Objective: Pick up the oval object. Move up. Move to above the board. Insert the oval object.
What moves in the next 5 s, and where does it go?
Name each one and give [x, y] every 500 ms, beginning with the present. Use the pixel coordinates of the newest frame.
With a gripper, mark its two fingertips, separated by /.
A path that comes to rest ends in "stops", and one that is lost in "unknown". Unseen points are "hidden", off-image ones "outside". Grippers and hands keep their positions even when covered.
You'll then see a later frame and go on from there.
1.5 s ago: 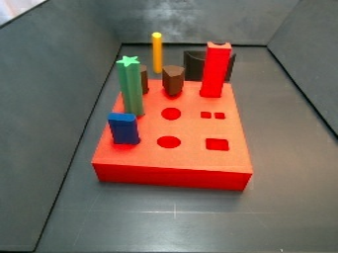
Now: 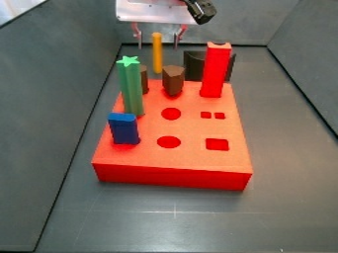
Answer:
yellow oval peg: [157, 53] [159, 54] [160, 54] [160, 44] [162, 27] [164, 9] [165, 0] hidden hidden [171, 0] [173, 7]
gripper: [174, 50]/[144, 49] [168, 50]/[155, 50] [168, 51]/[154, 51] [169, 41]/[155, 41] [171, 24]/[156, 24] outside outside outside outside outside outside

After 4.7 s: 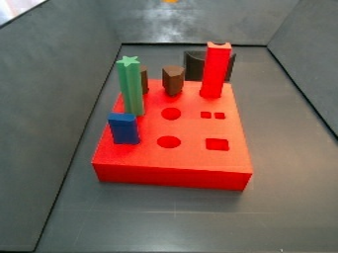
yellow oval peg: [171, 0] [174, 12] [170, 39] [167, 65] [164, 84] [161, 91] [164, 103] [169, 116] [171, 116] [168, 125] [165, 135]
gripper: outside outside [189, 31]/[163, 25] [180, 70]/[163, 61] [173, 88]/[164, 76] [165, 94]/[165, 81] [164, 108]/[168, 92] [172, 121]/[177, 103] [169, 122]/[175, 104] [168, 126]/[174, 109] [165, 140]/[171, 124]

